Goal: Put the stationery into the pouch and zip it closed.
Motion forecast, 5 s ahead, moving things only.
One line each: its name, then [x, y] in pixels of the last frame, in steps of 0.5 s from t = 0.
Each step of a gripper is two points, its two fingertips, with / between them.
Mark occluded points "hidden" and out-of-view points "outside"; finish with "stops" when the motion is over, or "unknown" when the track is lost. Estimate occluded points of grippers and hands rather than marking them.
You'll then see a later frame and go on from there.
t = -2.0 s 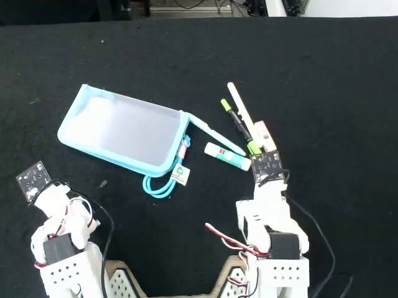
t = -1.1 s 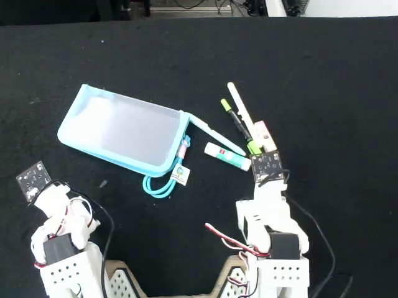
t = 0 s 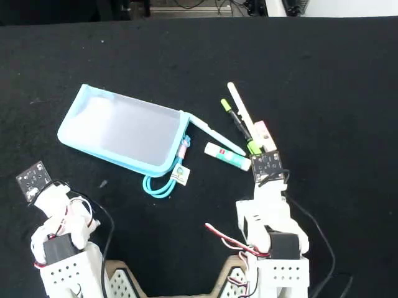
translucent blue zipper pouch: [123, 130] [123, 130] [123, 130] [123, 130] [123, 130] [123, 130] [123, 130] [123, 130] [120, 130] [110, 129] [110, 129]
left gripper: [71, 197]/[75, 196] [71, 197]/[75, 196] [70, 191]/[74, 189] [71, 156]/[75, 155] [86, 126]/[90, 125] [80, 136]/[84, 136] [76, 145]/[79, 145] stops
right gripper: [259, 180]/[263, 179] [259, 180]/[263, 179] [259, 180]/[263, 179] [262, 180]/[266, 179] [269, 177]/[273, 176] [241, 162]/[246, 161] [214, 150]/[220, 147] [188, 143]/[199, 137] [176, 148]/[192, 142] [162, 153]/[176, 147] [168, 156]/[174, 152]

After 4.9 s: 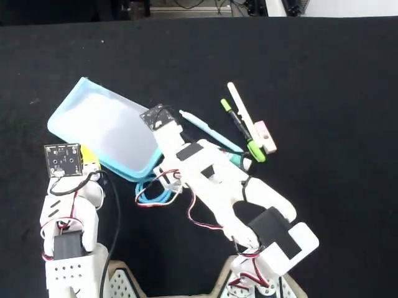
translucent blue zipper pouch: [109, 129] [113, 131] [114, 131] [114, 131] [114, 131] [114, 131] [117, 134] [126, 142] stops
right gripper: [164, 156]/[170, 153] [182, 154]/[187, 151] [194, 149]/[199, 146] [194, 145]/[202, 141] [185, 142]/[197, 137] [175, 140]/[189, 132] [178, 160]/[189, 154] [195, 168]/[200, 165] [195, 157]/[201, 154] [193, 155]/[203, 150] [194, 161]/[206, 154]

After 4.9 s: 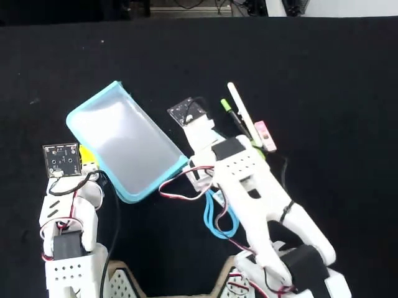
translucent blue zipper pouch: [126, 142] [126, 142] [131, 143] [134, 144] [134, 144] [147, 148] [153, 151] [154, 151] [153, 151] [143, 147] [121, 140]
left gripper: [76, 145]/[80, 145] [76, 145]/[80, 145] [76, 145]/[80, 145] [76, 145]/[80, 145] [77, 145]/[80, 145] [77, 146]/[81, 146] [77, 146]/[81, 146] [77, 146]/[81, 146] [77, 146]/[81, 146] [81, 146]/[89, 145] [91, 146]/[107, 145]
right gripper: [194, 158]/[205, 152] [196, 170]/[208, 163] [207, 175]/[215, 171] [209, 180]/[217, 175] [202, 185]/[211, 179] [222, 184]/[227, 180] [225, 182]/[231, 179] [218, 184]/[228, 179] [213, 185]/[223, 179] [200, 178]/[205, 174] [170, 164]/[175, 160]

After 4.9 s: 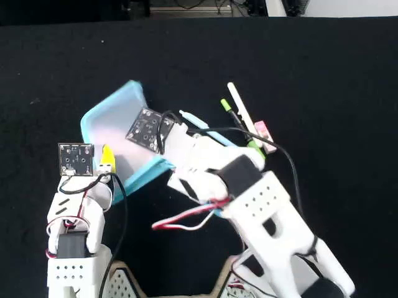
translucent blue zipper pouch: [124, 142] [108, 132] [94, 128] [93, 144] [91, 142] [85, 140] [90, 141] [104, 147] [111, 145] [112, 143] [105, 141]
left gripper: [89, 145]/[105, 145] [99, 147]/[117, 149] [106, 149]/[125, 153] [99, 154]/[118, 157] [78, 153]/[95, 154] [64, 152]/[84, 150] [61, 146]/[97, 146] [67, 149]/[102, 151] [85, 149]/[119, 155] [93, 150]/[127, 158] [88, 152]/[122, 159]
right gripper: [173, 166]/[178, 162] [155, 156]/[160, 151] [141, 148]/[145, 143] [141, 154]/[145, 149] [136, 158]/[141, 152] [132, 152]/[137, 145] [132, 150]/[138, 137] [124, 156]/[131, 142] [126, 156]/[134, 143] stops

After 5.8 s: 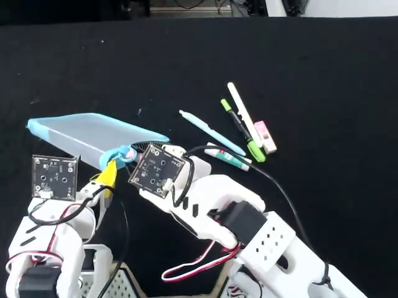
translucent blue zipper pouch: [93, 138] [86, 127] [93, 128] [95, 127] [98, 129] [98, 129] [98, 129] [98, 129] [98, 129] [98, 129] [92, 133]
left gripper: [80, 155]/[114, 160] [83, 152]/[98, 155] [83, 151]/[91, 154] [83, 150]/[92, 153] [81, 156]/[88, 158] [81, 156]/[88, 158] [81, 156]/[88, 158] [81, 156]/[88, 158] [81, 156]/[88, 158] [82, 156]/[88, 158] [81, 162]/[89, 164]
right gripper: [126, 160]/[132, 146] [124, 163]/[130, 148] [126, 166]/[131, 153] [137, 176]/[142, 167] [146, 168]/[160, 151] [120, 204]/[132, 184] [107, 211]/[120, 183] [101, 205]/[115, 182] [98, 205]/[112, 184] [103, 199]/[106, 192] [127, 178]/[132, 171]

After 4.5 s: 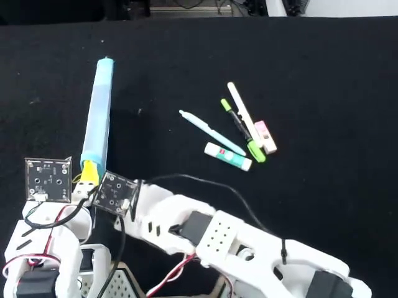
translucent blue zipper pouch: [98, 129] [92, 133] [91, 136] [92, 138] [97, 134] [106, 131] [112, 130] [114, 130] [113, 128] [116, 126] [118, 124]
left gripper: [82, 156]/[88, 158] [81, 162]/[89, 164] [79, 162]/[86, 164] [76, 161]/[82, 163] [63, 152]/[70, 155] [61, 146]/[68, 148] [69, 141]/[76, 142] [72, 139]/[79, 139] [72, 138]/[79, 138] [74, 138]/[81, 137] [75, 139]/[81, 138]
right gripper: [103, 199]/[106, 192] [127, 178]/[132, 171] [134, 170]/[139, 161] [136, 164]/[141, 155] [149, 154]/[157, 143] [164, 143]/[172, 131] [170, 139]/[178, 129] [172, 138]/[180, 128] [177, 136]/[185, 125] [182, 135]/[190, 125] [183, 138]/[190, 129]

